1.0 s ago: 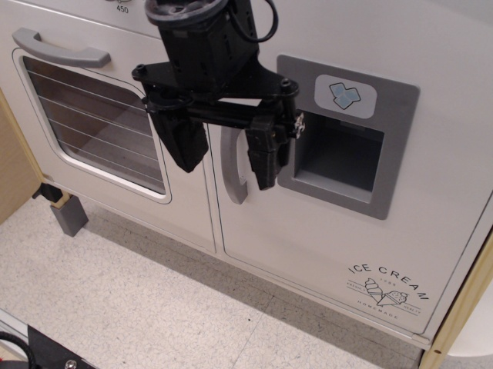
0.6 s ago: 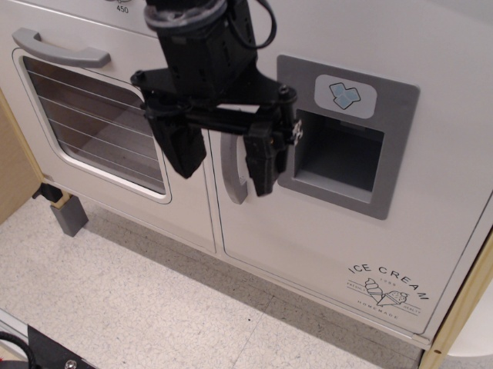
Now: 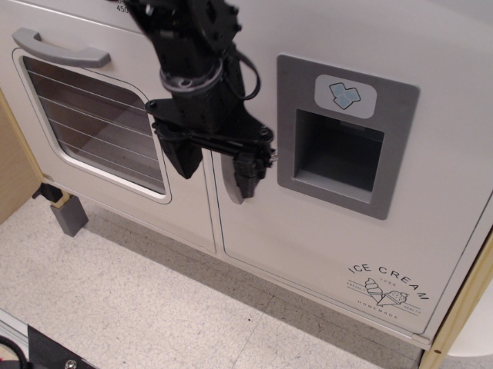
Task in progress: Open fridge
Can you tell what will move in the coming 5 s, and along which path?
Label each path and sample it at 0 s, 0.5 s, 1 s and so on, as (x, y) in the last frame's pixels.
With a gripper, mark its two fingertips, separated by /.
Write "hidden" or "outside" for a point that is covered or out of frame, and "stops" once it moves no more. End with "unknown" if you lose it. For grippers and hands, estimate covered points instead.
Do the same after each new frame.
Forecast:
white toy fridge door: (339, 148) (339, 148) (339, 148) (338, 149) (337, 150) (325, 163) (321, 168) (325, 163) (327, 161) (323, 166) (315, 175)
black robot gripper: (187, 178)/(247, 197) (194, 167)/(247, 186) (207, 155)/(258, 174) (208, 160)/(241, 172) (209, 165)/(225, 170) (174, 202)/(197, 209) (89, 214)/(141, 231) (47, 157)/(107, 154) (60, 81)/(125, 65) (95, 72)/(161, 61) (118, 73)/(185, 67)

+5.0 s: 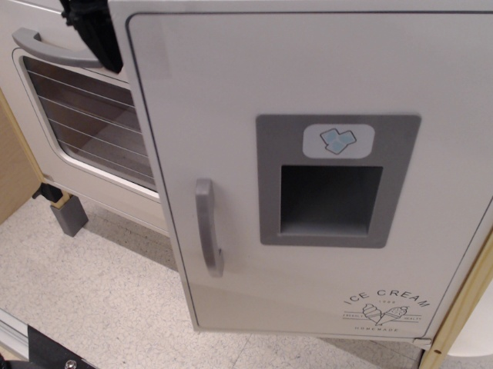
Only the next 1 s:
white toy fridge door: (315, 175) (315, 205) (324, 238)
black robot gripper: (118, 73)/(185, 67) (107, 121)/(175, 122) (113, 163)/(174, 182)

